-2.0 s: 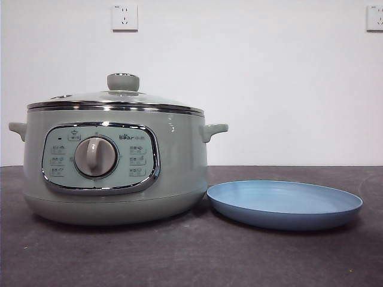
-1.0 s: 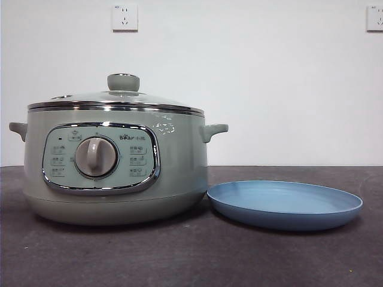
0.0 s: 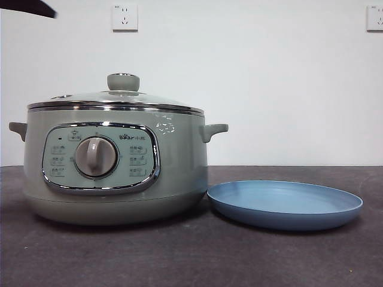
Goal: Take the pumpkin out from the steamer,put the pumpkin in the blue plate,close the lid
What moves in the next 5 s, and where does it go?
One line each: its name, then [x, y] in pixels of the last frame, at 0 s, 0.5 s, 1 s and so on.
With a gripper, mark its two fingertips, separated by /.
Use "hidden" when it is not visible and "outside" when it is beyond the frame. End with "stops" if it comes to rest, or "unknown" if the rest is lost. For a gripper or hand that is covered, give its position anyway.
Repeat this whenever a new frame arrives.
glass steamer lid with knob: [116, 97] [116, 97] [116, 97] [116, 97] [102, 61] [55, 11] hidden hidden hidden hidden hidden
orange pumpkin with green stem: hidden hidden hidden hidden hidden hidden hidden hidden hidden [229, 81] [282, 132]
left gripper: [56, 16]/[81, 0] [102, 53]/[134, 38] [117, 86]/[148, 78] [118, 88]/[144, 84] [102, 48]/[126, 44] outside outside outside outside outside outside
right gripper: outside outside outside outside [311, 0]/[335, 38] [245, 6]/[280, 53] [142, 30]/[193, 64] [97, 122]/[143, 123] [116, 143]/[158, 139] [203, 85]/[246, 75] [253, 139]/[303, 129]

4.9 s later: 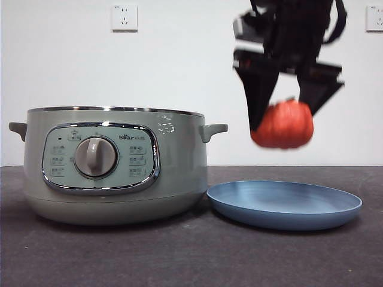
glass steamer lid with knob: hidden hidden hidden [67, 31] [110, 84] [117, 97] stops
orange pumpkin with green stem: [282, 124] [281, 163] [282, 189] stops
left gripper: outside outside outside [91, 39]/[116, 36] [113, 74]/[137, 70] [119, 89]/[142, 87] [117, 85]/[148, 78] [92, 42]/[118, 24] [56, 35]/[73, 0] [27, 40]/[38, 0] outside
right gripper: [253, 131]/[303, 121] [252, 169]/[302, 159] [252, 173]/[304, 168] [273, 88]/[331, 95] [309, 5]/[368, 22] [314, 0]/[373, 13] [314, 0]/[373, 13] [302, 0]/[351, 6] [314, 0]/[350, 30] [327, 0]/[357, 49] [327, 0]/[357, 50]

